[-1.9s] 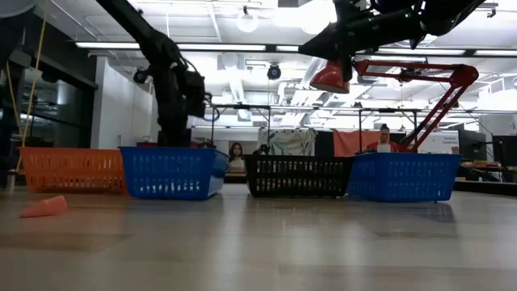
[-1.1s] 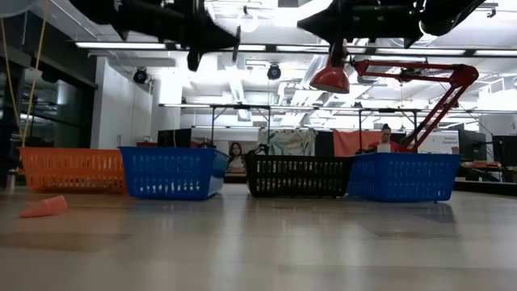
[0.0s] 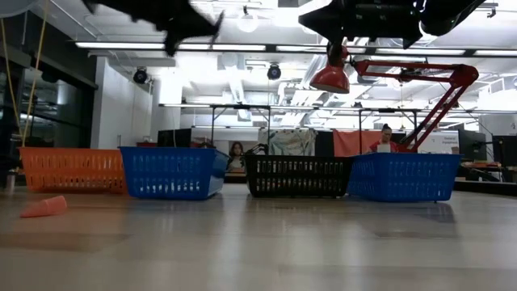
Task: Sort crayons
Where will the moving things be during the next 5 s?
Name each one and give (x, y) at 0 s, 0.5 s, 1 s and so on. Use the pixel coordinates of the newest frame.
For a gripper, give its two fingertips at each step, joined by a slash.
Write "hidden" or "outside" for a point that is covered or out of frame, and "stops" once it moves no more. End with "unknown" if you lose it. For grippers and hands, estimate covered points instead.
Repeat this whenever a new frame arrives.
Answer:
dark crayon: (217, 28) (125, 111) (100, 141) hidden hidden hidden hidden hidden hidden hidden hidden
robot's left gripper: (222, 29)/(222, 29) (115, 119)/(115, 119) (93, 146)/(92, 146) (103, 133)/(102, 129) (240, 35)/(243, 26) (248, 22)/(248, 22) (247, 24)/(247, 24) (247, 24)/(247, 24) (246, 28)/(246, 28) stops
robot's right gripper: (299, 20)/(299, 20) (298, 39)/(298, 39) (298, 43)/(298, 43) (299, 45)/(299, 45) (298, 30)/(298, 30) (297, 10)/(297, 10) (296, 11)/(296, 11) (322, 104)/(322, 104) (393, 165)/(402, 167) (405, 191)/(416, 191) (424, 198)/(425, 198)

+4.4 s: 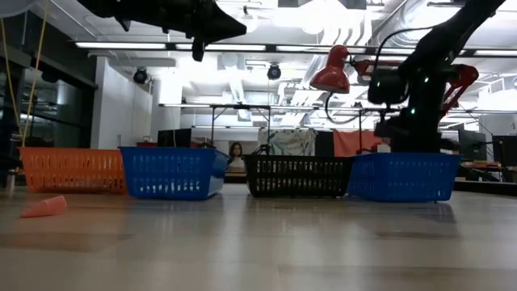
robot's left gripper: (246, 30)/(246, 30) (246, 32)/(246, 32) (243, 25)/(243, 25) (227, 6)/(227, 6) (227, 6)/(227, 6) (226, 14)/(226, 13) (226, 15)/(226, 15) (226, 16)/(226, 16) (226, 5)/(227, 5) outside (223, 36)/(223, 35)
robot's right gripper: (402, 182)/(413, 184) (423, 200)/(424, 199) (408, 171)/(408, 171) (331, 34)/(331, 34) (331, 20)/(331, 20) (372, 94)/(372, 95) (387, 148)/(390, 151) (364, 131)/(373, 141) (324, 7)/(323, 20) (321, 6)/(321, 8) (320, 12)/(320, 12)

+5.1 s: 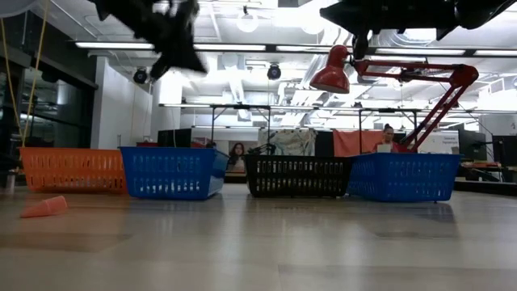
red crayon: hidden hidden hidden hidden hidden hidden (246, 23) (313, 48) (364, 68) hidden hidden
robot's left gripper: (210, 69)/(212, 66) (146, 165)/(156, 163) (141, 187)/(152, 187) (140, 190)/(140, 191) (163, 164)/(163, 164) (225, 47)/(225, 47) (247, 13)/(247, 13) (297, 45)/(297, 45) (388, 82)/(388, 82) (383, 100)/(390, 91) (302, 34)/(308, 21)
robot's right gripper: (320, 14)/(320, 14) (320, 26)/(320, 26) (321, 29)/(321, 29) (321, 30)/(321, 30) (321, 31)/(321, 31) (320, 27)/(320, 27) (302, 25)/(302, 25) outside outside stops

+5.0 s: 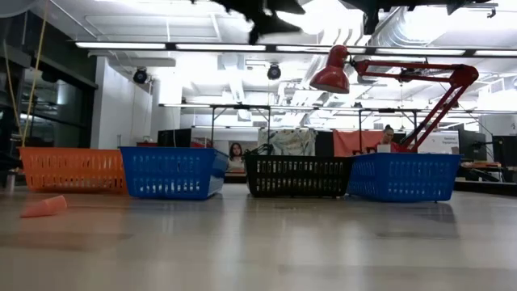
robot's left gripper: (302, 34)/(308, 21) outside outside outside outside outside stops

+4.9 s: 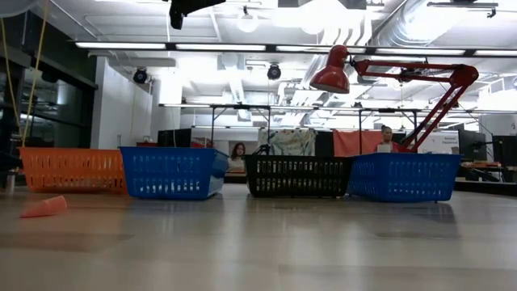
robot's right gripper: outside outside outside outside outside (362, 19)/(362, 19) outside (374, 107)/(374, 107) (388, 167)/(389, 168) (377, 140)/(390, 151) (329, 8)/(329, 29)

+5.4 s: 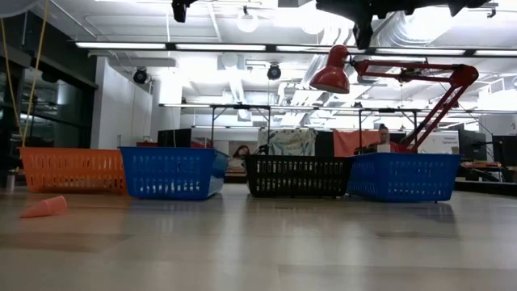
robot's left gripper: outside outside outside (224, 72)/(218, 58) (140, 103)/(99, 89) (31, 114)/outside outside outside outside outside (237, 25)/(237, 25)
robot's right gripper: (317, 1)/(317, 5) (318, 1)/(318, 2) (317, 3)/(317, 3) (317, 18)/(317, 18) (321, 35)/(321, 35) (327, 50)/(327, 50) stops

